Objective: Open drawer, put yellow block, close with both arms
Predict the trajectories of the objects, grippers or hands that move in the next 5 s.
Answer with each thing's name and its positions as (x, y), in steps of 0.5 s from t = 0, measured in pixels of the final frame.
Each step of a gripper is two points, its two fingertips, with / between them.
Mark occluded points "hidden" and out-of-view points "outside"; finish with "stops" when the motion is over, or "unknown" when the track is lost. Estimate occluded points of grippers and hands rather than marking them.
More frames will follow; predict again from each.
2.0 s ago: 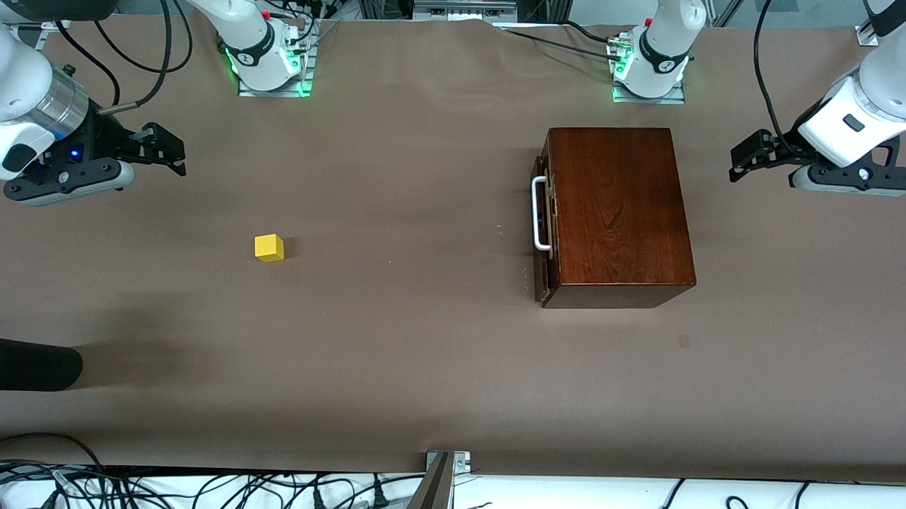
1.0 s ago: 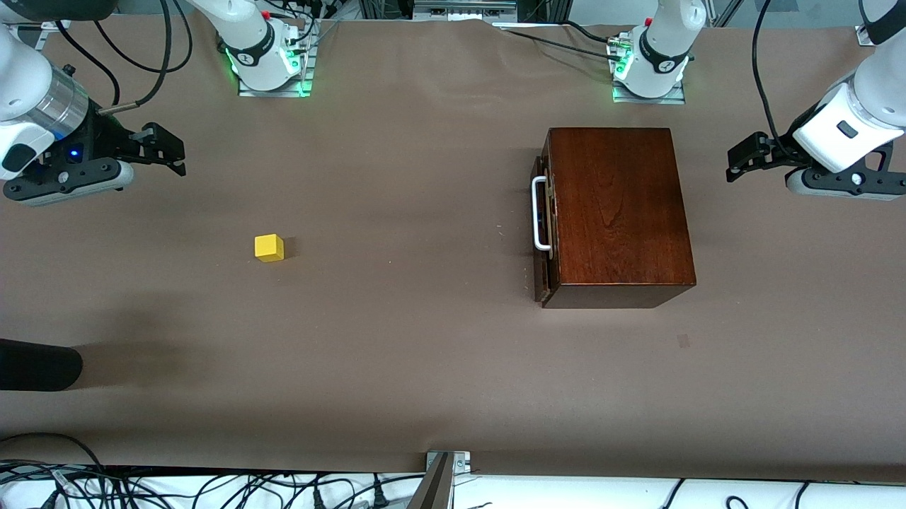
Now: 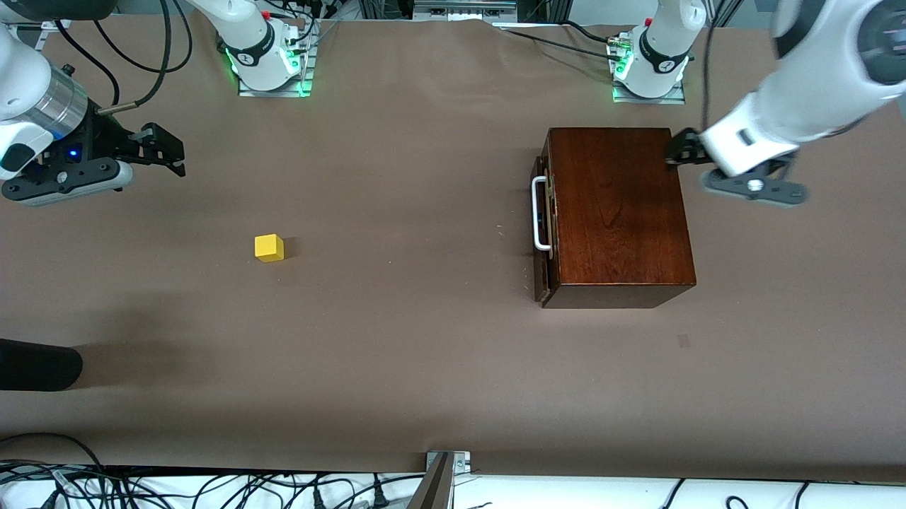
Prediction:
yellow block: (269, 247) (269, 247) (269, 247) (269, 247) (269, 247) (269, 247) (269, 247) (269, 248) (265, 251) (246, 257) (247, 246)
wooden drawer with white handle: (597, 215) (597, 215) (597, 215) (597, 215) (597, 215) (597, 215) (595, 215) (575, 215) (562, 215) stops
robot's left gripper: (678, 161)/(733, 171) (587, 184)/(637, 191) (519, 192)/(564, 190) (506, 203)/(547, 199) (505, 209)/(545, 206) (501, 212)/(540, 209) (499, 216)/(538, 212) (472, 217)/(511, 213) (460, 221)/(499, 218) (453, 216)/(494, 212) (535, 202)/(587, 199)
robot's right gripper: (123, 186)/(180, 173) (120, 188)/(178, 177) (119, 188)/(177, 177) (124, 186)/(181, 174) (173, 228)/(221, 218) (217, 258)/(258, 249) (243, 259)/(280, 251) (249, 253)/(281, 248) (252, 256)/(274, 253) (230, 261)/(254, 257) (229, 252)/(254, 243)

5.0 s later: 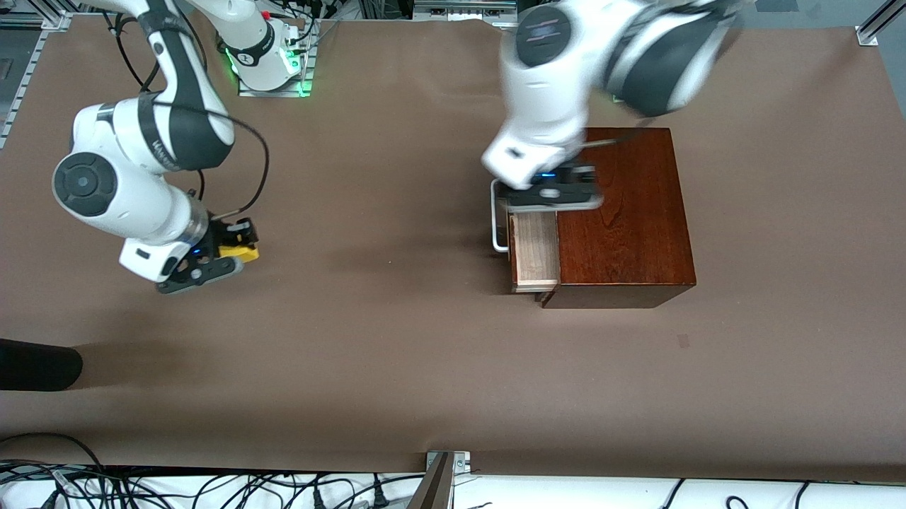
yellow block: (239, 249) (363, 204) (469, 163) (526, 150) (531, 162) (532, 174) (530, 184) stops
robot's left gripper: (526, 202)/(578, 199) (656, 208)/(716, 216) (745, 188)/(805, 199) (761, 194)/(820, 201) (760, 189)/(820, 195) (758, 189)/(818, 195) (758, 189)/(817, 195) (757, 188)/(817, 195) (757, 188)/(817, 195) (750, 181)/(808, 189) (716, 147)/(762, 179)
robot's right gripper: (226, 254)/(252, 245) (337, 217)/(357, 199) (474, 169)/(483, 147) (532, 158)/(532, 138) (534, 170)/(530, 150) (536, 183)/(532, 163) (532, 195)/(528, 175) (531, 201)/(528, 181) (525, 211)/(525, 177) (498, 210)/(506, 170) (416, 213)/(440, 168)

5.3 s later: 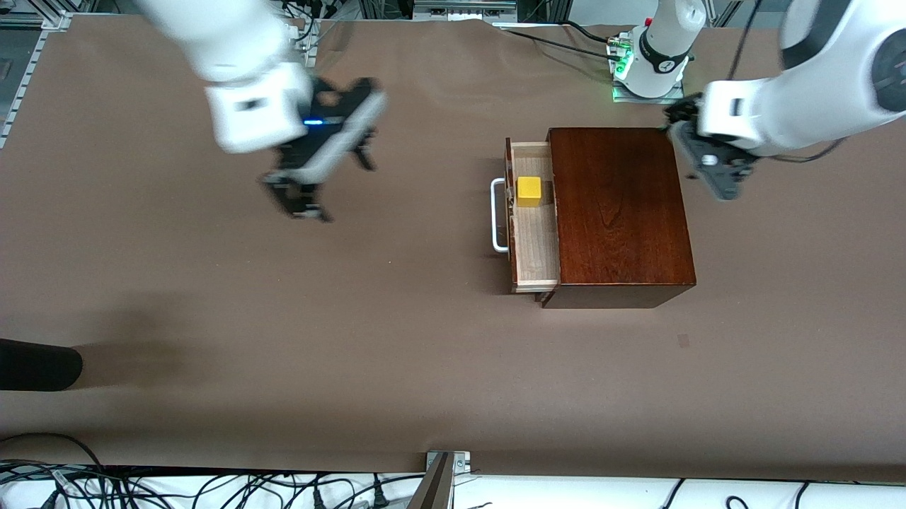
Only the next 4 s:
yellow block: (529, 191) (529, 191) (529, 191) (529, 191) (548, 191) hidden hidden hidden hidden
wooden drawer with white handle: (558, 215) (558, 215) (558, 215) (558, 215) (579, 215) (591, 215) stops
robot's left gripper: (669, 130)/(698, 172) (582, 130)/(594, 179) (494, 159)/(494, 203) (479, 177)/(475, 216) (517, 180)/(515, 220) (535, 182)/(535, 222) (538, 177)/(540, 222) (643, 204)/(659, 254) (720, 217)/(768, 259)
robot's right gripper: (322, 219)/(363, 172) (178, 186)/(231, 152) (131, 179)/(188, 163) (130, 177)/(186, 166) (120, 178)/(177, 169) (108, 179)/(166, 172) stops

